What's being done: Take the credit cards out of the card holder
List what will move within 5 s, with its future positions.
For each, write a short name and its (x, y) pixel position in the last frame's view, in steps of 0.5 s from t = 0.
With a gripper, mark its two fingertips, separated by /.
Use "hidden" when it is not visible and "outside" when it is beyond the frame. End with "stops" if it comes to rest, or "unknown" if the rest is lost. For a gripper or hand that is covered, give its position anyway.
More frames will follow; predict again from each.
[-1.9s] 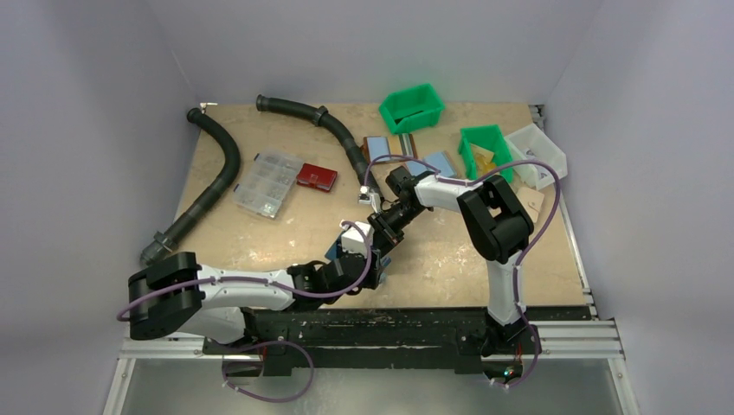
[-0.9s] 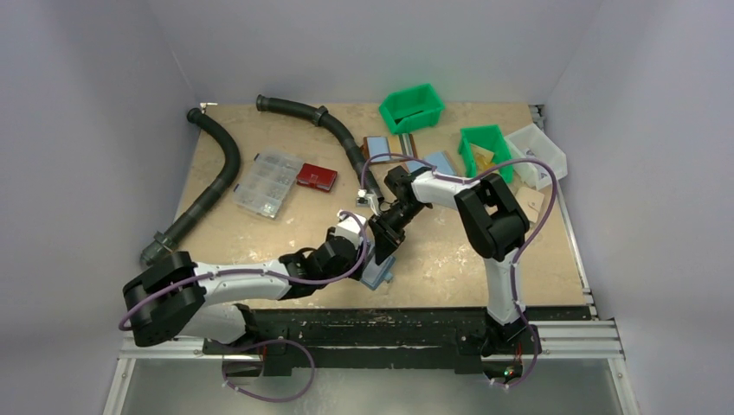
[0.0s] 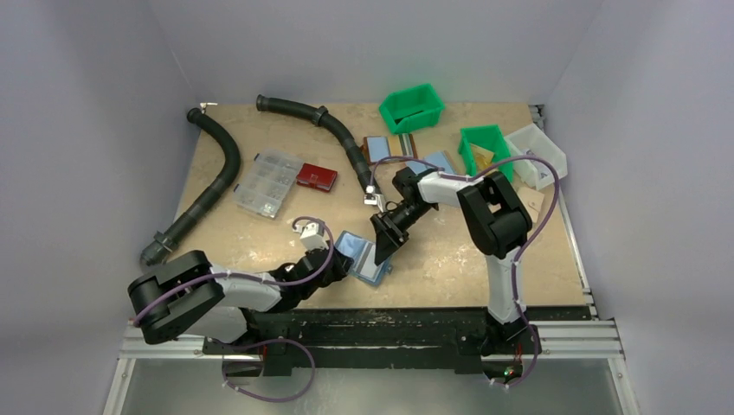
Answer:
grey credit card with black stripe: (370, 264) (373, 261) (375, 255) (377, 250) (377, 252) (377, 253) (378, 256) (378, 258) stops
robot's left gripper: (351, 262)/(351, 262) (353, 263)/(353, 263) (350, 267)/(358, 263) (357, 255)/(370, 257) (368, 258)/(375, 261) (361, 257)/(369, 260) (362, 256)/(371, 260) (367, 258)/(375, 261) (365, 261)/(372, 264) (370, 263)/(375, 265) (373, 266)/(373, 266)
robot's right gripper: (376, 263)/(382, 260) (378, 257)/(384, 257) (380, 257)/(381, 257) (383, 243)/(384, 243) (384, 246)/(384, 246) (383, 251)/(383, 251) (382, 253)/(382, 253) (383, 255)/(383, 254) stops

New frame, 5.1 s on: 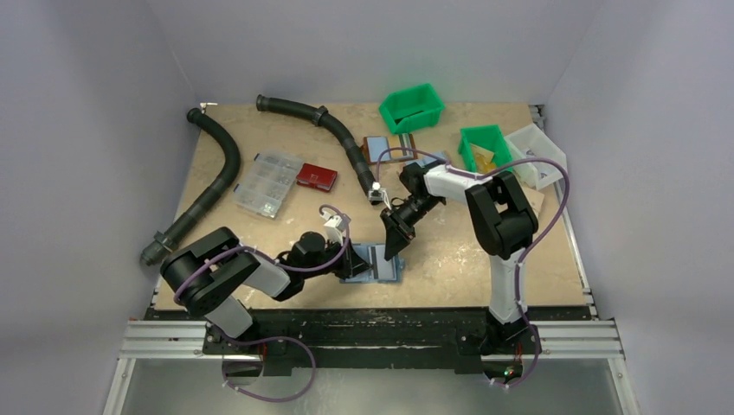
grey credit card with black stripe: (382, 263) (375, 263) (373, 265) (372, 265) (366, 266) (357, 268) (350, 273) stops
robot's left gripper: (372, 267)/(372, 267) (365, 270)/(365, 270) (364, 270)/(364, 270) (362, 270)/(362, 270) (355, 270)/(355, 270) (345, 272)/(345, 272) (337, 273)/(337, 273) (335, 271)/(339, 272) (335, 271)/(342, 272) (333, 274)/(341, 274) (333, 279)/(341, 278)
robot's right gripper: (384, 259)/(385, 257) (389, 246)/(392, 239) (378, 258)/(378, 256) (377, 264)/(378, 262) (377, 265)/(379, 262) (377, 267)/(378, 263) (378, 269)/(378, 262) (375, 269)/(374, 264) (362, 273)/(362, 272) (358, 270)/(358, 270) (357, 268)/(357, 267)

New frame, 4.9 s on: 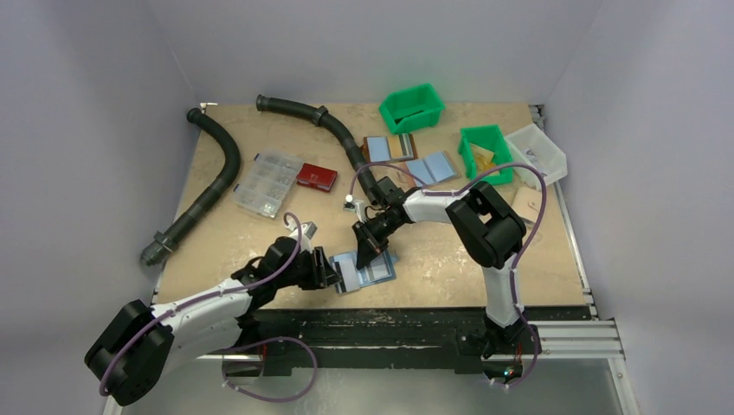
grey credit card with black stripe: (347, 274) (347, 276) (345, 277) (343, 279) (342, 276) (356, 260) (384, 247) (399, 247) (399, 244) (403, 228) (406, 219)
robot's left gripper: (333, 279)/(341, 278) (337, 278)/(345, 277) (338, 279)/(339, 278) (335, 278)/(335, 278) (333, 278)/(333, 278) (347, 256)/(347, 256) (388, 249)/(388, 249) (394, 247)/(394, 247) (384, 235)/(390, 241) (359, 241)/(369, 232) (385, 232)/(385, 208)
robot's right gripper: (357, 267)/(357, 267) (354, 272)/(354, 272) (353, 274)/(354, 273) (351, 281)/(351, 280) (355, 279)/(355, 277) (389, 231)/(387, 220) (415, 251)/(403, 220) (408, 248)/(399, 227) (401, 236)/(401, 236) (409, 210)/(409, 210) (409, 214)/(409, 214)

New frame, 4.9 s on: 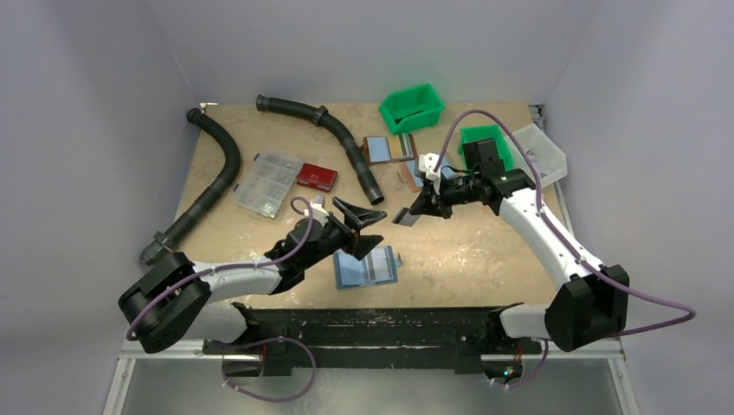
grey credit card with black stripe: (406, 217) (404, 224) (403, 224) (397, 230) (388, 237) (388, 246) (390, 252) (398, 240) (435, 197) (470, 168) hidden
robot's left gripper: (382, 237)/(384, 215) (390, 239)/(390, 213) (398, 224)/(398, 223) (388, 222)/(388, 222) (382, 230)/(382, 230) (389, 247)/(389, 247) (391, 250)/(391, 250) (352, 222)/(376, 234) (334, 189)/(364, 201) (328, 205)/(357, 223) (311, 218)/(340, 234)
robot's right gripper: (409, 211)/(409, 211) (405, 220)/(405, 220) (404, 228)/(404, 228) (417, 252)/(406, 219) (412, 251)/(404, 222) (402, 256)/(394, 234) (396, 248)/(396, 248) (403, 240)/(403, 240) (441, 194)/(441, 194) (479, 170)/(479, 170) (492, 139)/(492, 139)

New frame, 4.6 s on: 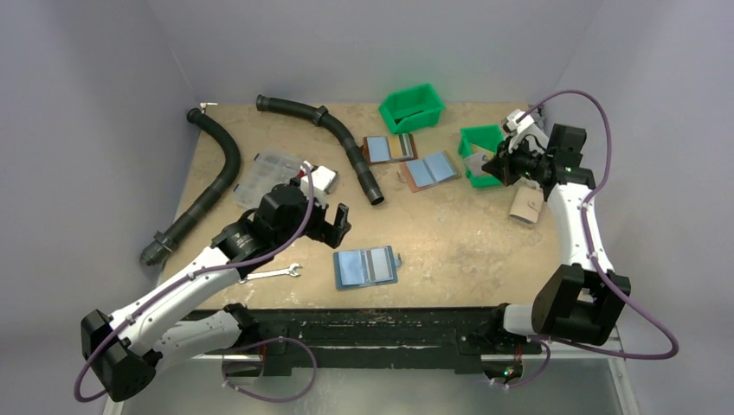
grey credit card with black stripe: (477, 163) hidden hidden hidden hidden hidden hidden (531, 154) stops
robot's left gripper: (321, 209)/(350, 226) (311, 218)/(340, 233) (311, 218)/(339, 233) (310, 217)/(339, 232) (309, 217)/(338, 231) (308, 216)/(337, 231) (329, 228)/(354, 239) (356, 259)/(379, 263) (361, 255)/(388, 257) (358, 257)/(385, 257) (359, 261)/(384, 261)
robot's right gripper: (483, 166)/(483, 166) (496, 137)/(496, 137) (537, 129)/(537, 129) (533, 143)/(533, 143) (533, 144)/(544, 154) (520, 134)/(535, 138) (446, 191)/(458, 170) (419, 211)/(428, 191) (409, 220)/(418, 204) stops

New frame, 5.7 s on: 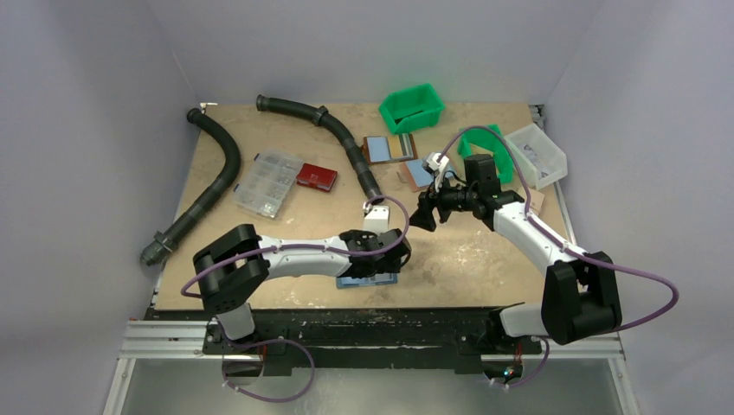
robot's left gripper: (367, 261)/(393, 261) (369, 263)/(395, 264) (366, 263)/(392, 264) (366, 266)/(391, 268) (372, 264)/(386, 265) (371, 262)/(371, 262) stops
robot's right gripper: (407, 222)/(417, 206) (407, 222)/(417, 206) (407, 224)/(417, 208) (407, 224)/(417, 208) (407, 224)/(417, 208) (403, 232)/(411, 215) (390, 254)/(394, 239) (380, 250)/(387, 238) (380, 248)/(386, 242) (381, 251)/(387, 245) (381, 249)/(383, 247)

